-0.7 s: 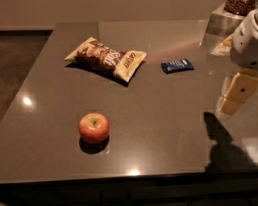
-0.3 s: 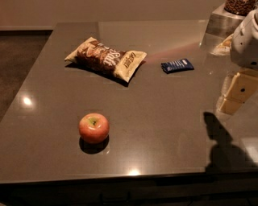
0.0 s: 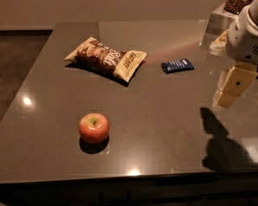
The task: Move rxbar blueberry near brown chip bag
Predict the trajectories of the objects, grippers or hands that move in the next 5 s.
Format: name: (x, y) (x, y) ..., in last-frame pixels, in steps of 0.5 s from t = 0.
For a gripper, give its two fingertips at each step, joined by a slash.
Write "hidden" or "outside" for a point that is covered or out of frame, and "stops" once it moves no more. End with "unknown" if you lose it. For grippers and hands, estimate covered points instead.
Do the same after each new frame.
robot gripper: (218, 111)/(210, 48) (212, 92)/(204, 39) (205, 77)/(196, 33) (200, 69)/(189, 30) (199, 71)/(185, 34) (194, 76)/(179, 41) (189, 78)/(174, 45) (187, 79)/(172, 48) (185, 80)/(172, 55) (184, 79)/(173, 61) (184, 78)/(174, 61)

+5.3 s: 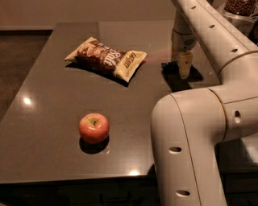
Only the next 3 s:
blue rxbar blueberry bar: (178, 66) (178, 67) (178, 68) (178, 68) (179, 69) (174, 67) (161, 66)
robot gripper: (184, 78)/(174, 61) (184, 78)/(174, 61) (184, 77)/(175, 62) (184, 76)/(176, 63) (183, 75)/(177, 64) (179, 71)/(174, 63) (166, 65)/(163, 61)

